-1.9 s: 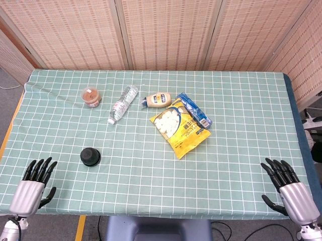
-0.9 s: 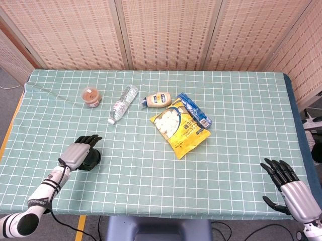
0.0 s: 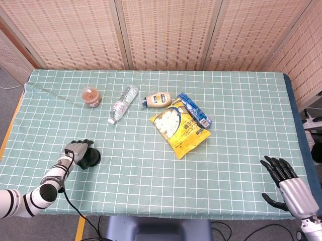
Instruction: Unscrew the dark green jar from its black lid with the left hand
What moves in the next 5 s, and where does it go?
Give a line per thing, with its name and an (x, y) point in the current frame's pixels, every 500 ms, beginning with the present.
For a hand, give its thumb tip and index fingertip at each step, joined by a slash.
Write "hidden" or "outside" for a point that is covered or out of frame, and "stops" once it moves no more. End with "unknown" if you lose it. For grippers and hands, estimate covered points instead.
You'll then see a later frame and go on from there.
dark green jar: (90, 156) (90, 156) (90, 156) (91, 159) (91, 157) (97, 154) (105, 139) (99, 123) (97, 137) (81, 135) (62, 135)
black lid: (92, 158) (92, 158) (92, 158) (93, 160) (93, 159) (100, 155) (111, 139) (107, 122) (102, 137) (83, 136) (64, 136)
left robot hand: (86, 167)/(94, 143) (88, 167)/(96, 144) (88, 169)/(97, 147) (89, 170)/(96, 150) (89, 168)/(96, 148) (93, 165)/(102, 145) (102, 150)/(108, 129) (98, 133)/(101, 112) (97, 146)/(101, 127) (82, 145)/(86, 126) (69, 142)/(68, 125)

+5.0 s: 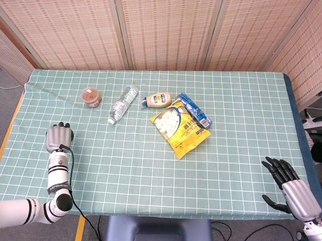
dark green jar: (62, 135) (95, 149) (89, 160) (89, 162) (89, 164) (89, 164) (89, 164) (89, 164) (89, 164) (89, 164) (92, 162)
black lid: (64, 136) (99, 150) (92, 162) stops
left robot hand: (69, 142)/(68, 125) (94, 160)/(99, 139) (86, 170)/(93, 151) (87, 172)/(95, 152) (86, 175)/(95, 150) (86, 175)/(96, 150) (85, 176)/(95, 151) (85, 176)/(96, 150) (86, 175)/(95, 151) (84, 173)/(93, 153) (86, 172)/(94, 152)

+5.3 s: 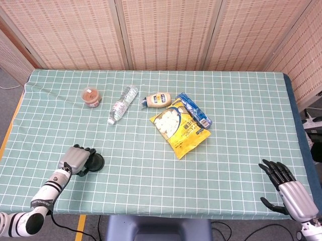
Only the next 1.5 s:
dark green jar: (93, 162) (87, 152) (70, 150) (68, 152)
left robot hand: (87, 171)/(96, 151) (81, 162)/(89, 142) (67, 160)/(71, 139) (67, 167)/(70, 142)

